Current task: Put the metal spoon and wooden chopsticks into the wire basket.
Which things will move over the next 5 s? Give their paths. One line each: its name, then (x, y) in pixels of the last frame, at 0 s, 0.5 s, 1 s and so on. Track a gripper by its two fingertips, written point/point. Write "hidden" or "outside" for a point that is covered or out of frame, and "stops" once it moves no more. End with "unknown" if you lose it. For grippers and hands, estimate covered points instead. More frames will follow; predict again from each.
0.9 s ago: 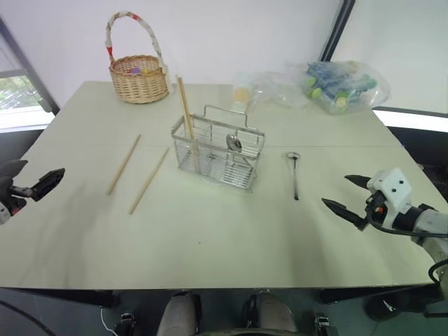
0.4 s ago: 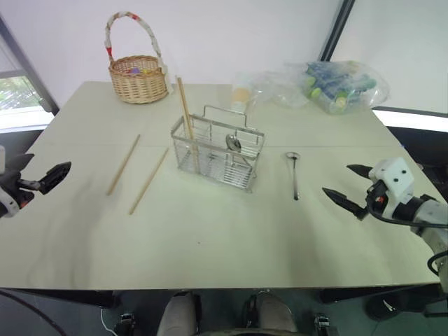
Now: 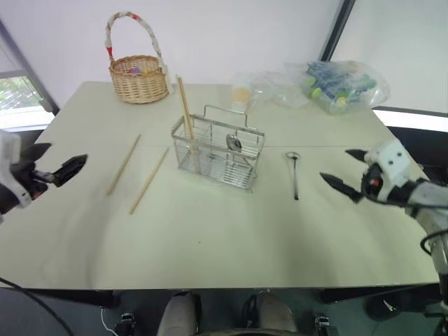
metal spoon: (295, 174) (295, 174) (292, 174) (294, 173) (299, 156) (274, 77) (238, 89) (239, 153) (243, 154) (244, 154) (247, 154)
left gripper: (87, 155)/(52, 144) (138, 162)/(109, 139) (152, 163)/(125, 137) (154, 156)/(125, 129) (157, 150)/(127, 124) (158, 136)/(128, 113) (163, 132)/(131, 110) (161, 125)/(129, 102) (135, 115)/(101, 103) (125, 134)/(108, 129) (135, 156)/(118, 153)
right gripper: (320, 173)/(344, 150) (294, 163)/(311, 148) (280, 160)/(301, 153) (287, 164)/(297, 161) (293, 146)/(299, 144) (265, 58)/(273, 58) (229, 71)/(236, 72) (226, 80)/(252, 81) (273, 52)/(302, 36) (269, 150)/(284, 118) (269, 184)/(282, 148)

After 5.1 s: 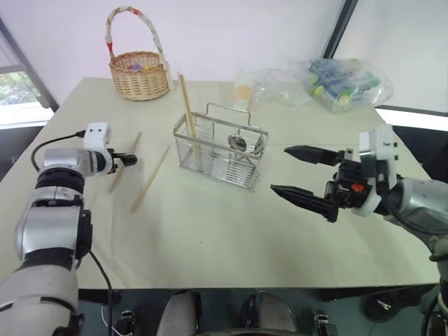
wooden chopstick: (125, 162) (123, 155) (99, 41) (171, 60) (203, 106) (203, 113) (201, 116) stops
wooden chopstick: (150, 179) (150, 179) (150, 179) (150, 179) (150, 179) (151, 179) (152, 179) (152, 179) (146, 175) (130, 45) (188, 64)
left gripper: (137, 160)/(120, 157) (127, 153)/(120, 152) (97, 28)/(92, 29) (174, 53)/(169, 55) (206, 78)/(192, 78) (174, 104)/(151, 97) (161, 141)/(136, 131) (168, 158)/(151, 153) (162, 155)/(154, 153) (114, 1)/(109, 2) (189, 35)/(183, 36)
right gripper: (270, 186)/(283, 150) (273, 180)/(287, 146) (272, 176)/(288, 143) (274, 179)/(290, 150) (279, 166)/(297, 141) (275, 171)/(292, 145) (272, 177)/(289, 149) (273, 183)/(291, 154) (274, 184)/(292, 155) (279, 182)/(296, 153) (279, 179)/(297, 151)

